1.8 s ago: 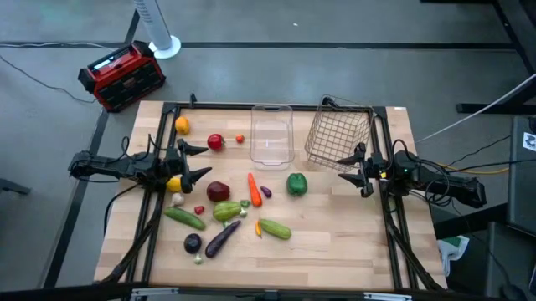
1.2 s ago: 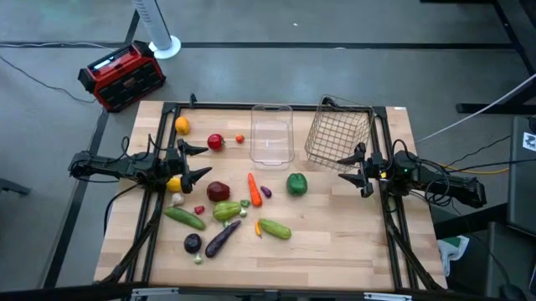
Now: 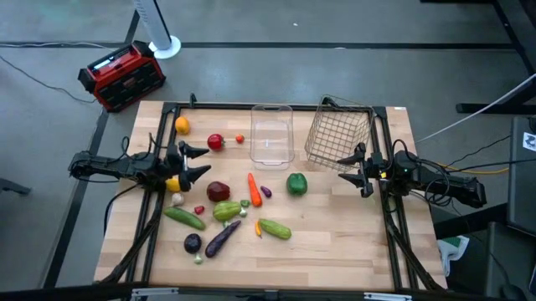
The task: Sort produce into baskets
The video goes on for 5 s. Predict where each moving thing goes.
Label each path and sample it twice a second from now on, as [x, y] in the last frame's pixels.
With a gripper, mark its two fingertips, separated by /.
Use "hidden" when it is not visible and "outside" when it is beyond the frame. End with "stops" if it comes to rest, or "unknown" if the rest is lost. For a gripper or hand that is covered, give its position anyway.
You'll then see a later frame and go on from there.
small green broccoli floret: [245, 203] [245, 203] [245, 203] [245, 203] [245, 203] [245, 203] [245, 203] [244, 203] [243, 202] [240, 200] [235, 196]
robot's left gripper: [209, 151]/[211, 167] [199, 139]/[197, 154] [216, 142]/[215, 153] [241, 161]/[251, 169] [246, 189]/[260, 193] [247, 193]/[262, 196] [250, 192]/[263, 195] [253, 192]/[260, 194] stops

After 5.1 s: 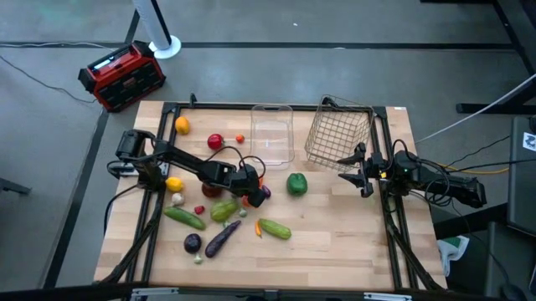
orange carrot: [252, 193] [262, 192] [293, 166] [310, 150] [325, 142] [336, 148] stops
robot's left gripper: [252, 193]/[259, 197] [264, 193]/[267, 197] [295, 164]/[297, 167] [323, 134]/[326, 139] [323, 130]/[329, 139] [320, 120]/[326, 131] [295, 125]/[298, 135] [266, 141]/[268, 144] [247, 155]/[247, 156] [238, 154]/[239, 155] [238, 153]/[239, 155]

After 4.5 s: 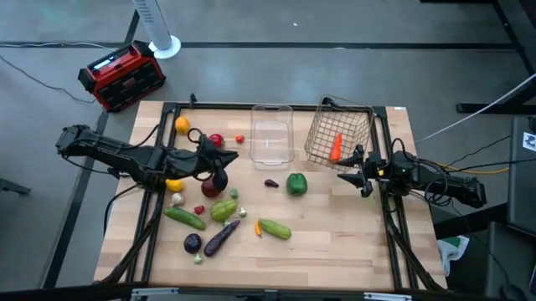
green bell pepper: [296, 184] [296, 184] [296, 184] [296, 184] [296, 184] [296, 184] [296, 184] [297, 185] [301, 191] [313, 203] [315, 206]
robot's right gripper: [337, 175]/[335, 164] [338, 180]/[335, 165] [339, 180]/[334, 165] [345, 171]/[340, 157] [327, 166]/[327, 155] [305, 171]/[317, 167] [294, 184]/[309, 181] [291, 176]/[308, 174] [288, 184]/[304, 181] [290, 188]/[306, 184] [290, 189]/[304, 183]

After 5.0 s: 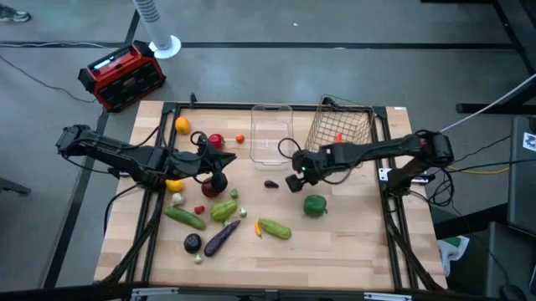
robot's left gripper: [236, 156]/[237, 157] [236, 156]/[237, 157] [236, 156]/[237, 157] [236, 156]/[237, 157] [236, 156]/[237, 157] [236, 156]/[237, 157] [236, 156]/[237, 157] [236, 156]/[237, 157] [236, 156]/[237, 157] [236, 157]/[237, 159] [234, 145]/[238, 153]
robot's right gripper: [290, 189]/[304, 183] [305, 209]/[314, 193] [310, 210]/[317, 193] [312, 212]/[319, 195] [313, 210]/[319, 197] [310, 209]/[316, 196] [312, 201]/[318, 187] [320, 160]/[325, 145] [328, 136]/[335, 123] [328, 132]/[336, 120] [324, 131]/[333, 118]

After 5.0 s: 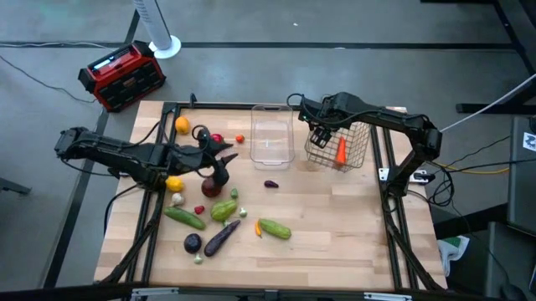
large red tomato: [215, 142] [215, 142] [215, 142] [215, 142] [215, 142] [215, 141] [216, 139] [218, 137] [220, 134] [238, 137] [260, 141]
robot's left gripper: [234, 145]/[238, 153] [214, 121]/[226, 126] [211, 131]/[222, 134] [211, 134]/[223, 137] [211, 133]/[222, 137] [208, 129]/[222, 142] [212, 131]/[221, 148] [213, 132]/[222, 147] [217, 132]/[225, 142] [240, 124]/[247, 136] [263, 136]/[269, 148]
robot's right gripper: [324, 131]/[333, 118] [323, 130]/[332, 118] [323, 130]/[332, 118] [323, 130]/[332, 118] [311, 125]/[321, 113] [295, 115]/[306, 104] [291, 111]/[302, 101] stops

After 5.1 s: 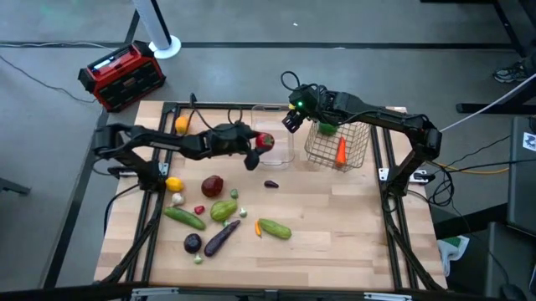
small cherry tomato: hidden hidden [240, 139] [240, 138] [240, 137] [240, 136] [243, 137] [248, 137] [253, 138] [258, 152] [260, 160]
robot's left gripper: [264, 135]/[270, 148] [262, 126]/[269, 143] [239, 114]/[248, 131] [233, 128]/[241, 144] [237, 132]/[244, 144] [239, 135]/[243, 141] [240, 131]/[243, 136] [242, 123]/[246, 128] [255, 137]/[258, 142] stops
robot's right gripper: [291, 111]/[302, 101] [291, 111]/[302, 101] [291, 111]/[302, 101] [291, 111]/[302, 102] [291, 111]/[302, 101] [290, 122]/[299, 111] [287, 144]/[294, 131] [280, 162]/[285, 148] [273, 179]/[277, 164] [273, 183]/[277, 169] [272, 183]/[277, 170]

